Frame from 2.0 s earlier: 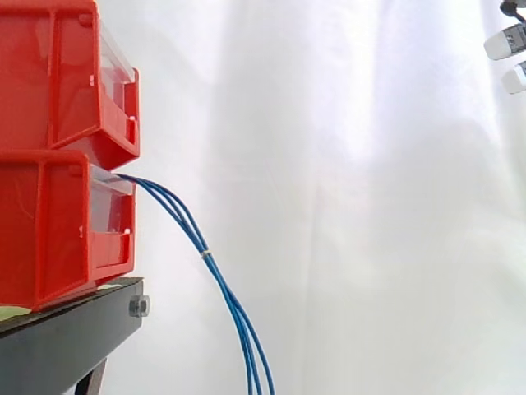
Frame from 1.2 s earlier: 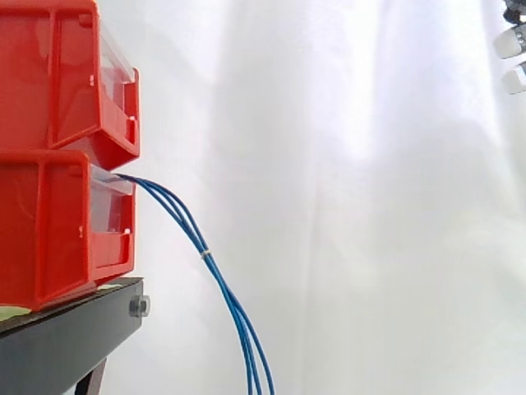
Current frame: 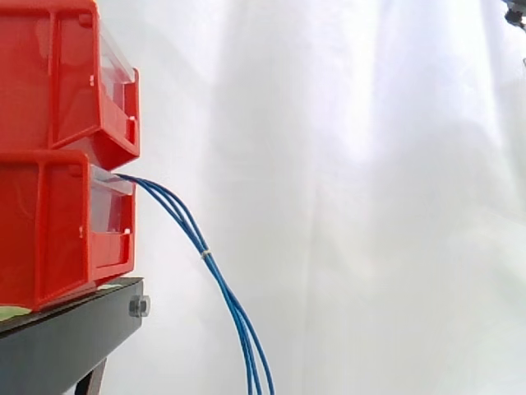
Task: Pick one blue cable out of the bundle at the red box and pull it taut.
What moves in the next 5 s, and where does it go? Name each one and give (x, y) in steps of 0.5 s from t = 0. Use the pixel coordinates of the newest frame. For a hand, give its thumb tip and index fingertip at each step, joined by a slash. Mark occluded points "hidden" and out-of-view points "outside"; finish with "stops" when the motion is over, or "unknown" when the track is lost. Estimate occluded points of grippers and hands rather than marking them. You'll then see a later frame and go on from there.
five-fingered robot hand: outside outside (524, 37)/(503, 118) (524, 107)/(470, 197) (524, 125)/(434, 219) (511, 129)/(400, 218) (414, 210)/(310, 300) (315, 255)/(211, 349) (291, 260)/(180, 348) (274, 258)/(170, 336) (261, 250)/(173, 315)

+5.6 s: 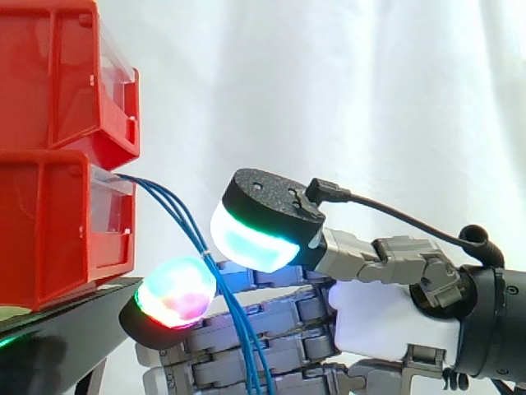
blue cable with white band: (214, 264) (214, 264) (213, 265) (212, 265) (211, 264) (214, 265) (216, 265) (219, 265) (220, 264) (251, 239) (259, 239)
blue cable: (212, 267) (212, 267) (212, 267) (211, 266) (210, 266) (211, 267) (214, 266) (216, 266) (217, 265) (246, 239) (255, 238)
blue cable: (210, 267) (210, 267) (210, 267) (209, 267) (208, 267) (210, 267) (212, 266) (214, 265) (214, 263) (239, 234) (248, 234)
five-fingered robot hand: (245, 240)/(176, 290) (247, 250)/(183, 298) (241, 256)/(181, 294) (236, 248)/(175, 284) (236, 237)/(172, 278) (235, 247)/(174, 284) (235, 249)/(179, 285) (235, 248)/(183, 283) (234, 248)/(183, 276) (251, 212)/(200, 236) (264, 215)/(215, 242)

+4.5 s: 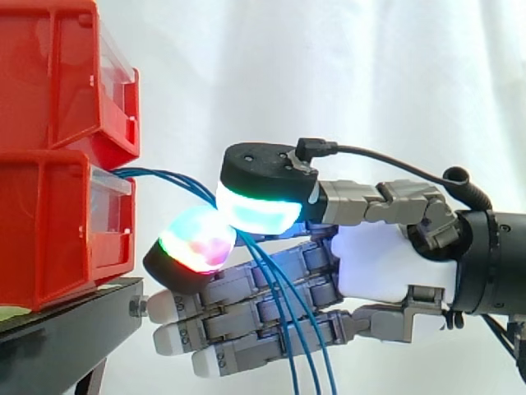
blue cable with white band: (251, 239) (259, 239) (258, 242) (263, 243) (279, 237) (292, 232) (293, 228) (293, 225) (294, 223) (295, 223) (300, 221)
blue cable: (246, 239) (255, 238) (254, 242) (259, 242) (275, 236) (287, 230) (287, 226) (288, 222) (288, 220) (289, 220) (294, 217)
blue cable: (239, 234) (248, 234) (248, 237) (253, 237) (267, 231) (278, 225) (279, 221) (281, 217) (280, 214) (281, 214) (283, 211)
five-fingered robot hand: (251, 212)/(200, 236) (264, 215)/(215, 242) (266, 222)/(220, 248) (275, 225)/(229, 249) (292, 221)/(238, 240) (305, 218)/(245, 232) (304, 219)/(247, 230) (303, 220)/(249, 227) (292, 172)/(249, 225) (290, 194)/(249, 225) (307, 215)/(251, 222)

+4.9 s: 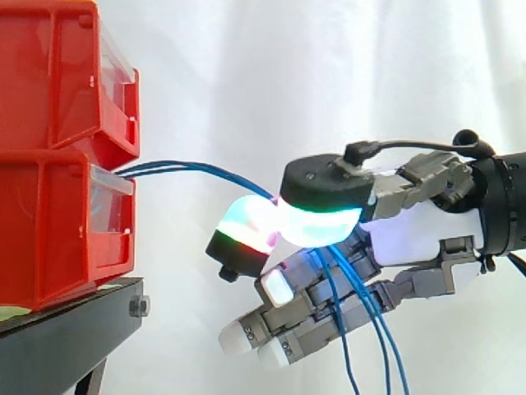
blue cable with white band: (300, 221) (300, 221) (298, 221) (294, 222) (308, 215) (320, 201) (319, 201) stops
blue cable: (293, 217) (294, 217) (293, 217) (290, 219) (300, 210) (308, 195) stops
blue cable: (283, 211) (286, 211) (287, 213) (283, 212) (293, 205) (302, 190) stops
five-fingered robot hand: (312, 224)/(251, 221) (284, 181)/(252, 222) (287, 186)/(254, 222) (284, 177)/(255, 227) (290, 173)/(258, 215) (296, 158)/(259, 197) (304, 155)/(259, 198) (301, 162)/(261, 200) (304, 175)/(264, 202) (323, 193)/(267, 203) (305, 155)/(266, 205)

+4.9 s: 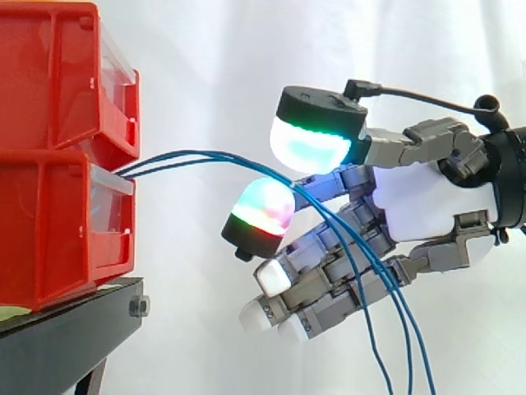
blue cable with white band: (316, 202) (312, 203) (319, 202) (311, 203) (315, 203) (318, 204) (320, 204) (324, 203) (328, 201) (333, 198) (342, 192)
blue cable: (307, 196) (304, 198) (310, 197) (304, 197) (307, 198) (307, 200) (306, 202) (307, 203) (309, 202) (311, 201) (286, 206)
blue cable: (299, 190) (297, 194) (301, 190) (296, 193) (299, 193) (300, 195) (301, 198) (301, 198) (300, 194) (298, 190) (251, 228)
five-fingered robot hand: (305, 151)/(265, 204) (305, 174)/(269, 207) (319, 165)/(269, 204) (302, 170)/(269, 207) (311, 165)/(268, 207) (316, 174)/(269, 207) (321, 183)/(270, 207) (321, 184)/(271, 206) (311, 173)/(271, 204) (301, 162)/(271, 201) (310, 156)/(266, 195)

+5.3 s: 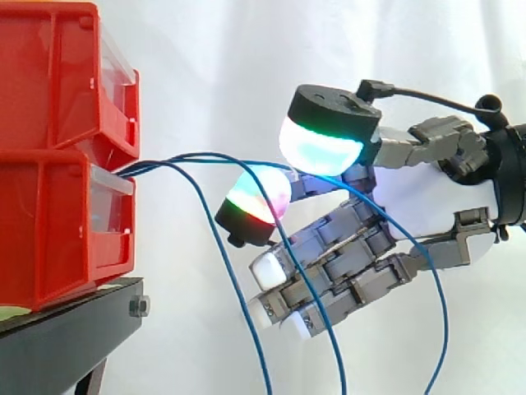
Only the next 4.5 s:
blue cable with white band: (347, 188) (348, 186) (343, 187) (335, 191) (328, 196) (327, 212) (332, 232) (340, 198) (348, 133) (347, 144)
blue cable: (271, 210) (265, 208) (264, 211) (264, 211) (265, 213) (264, 224) (261, 234) (235, 236) (189, 235) (180, 259)
blue cable: (223, 250) (211, 250) (212, 250) (212, 250) (214, 251) (214, 253) (222, 254) (214, 255) (191, 257) (178, 262)
five-fingered robot hand: (316, 152)/(262, 192) (305, 142)/(264, 190) (299, 145)/(265, 191) (295, 152)/(266, 193) (297, 159)/(268, 197) (307, 180)/(279, 217) (327, 207)/(302, 247) (324, 164)/(297, 204) (304, 80)/(274, 119) (305, 91)/(275, 129)

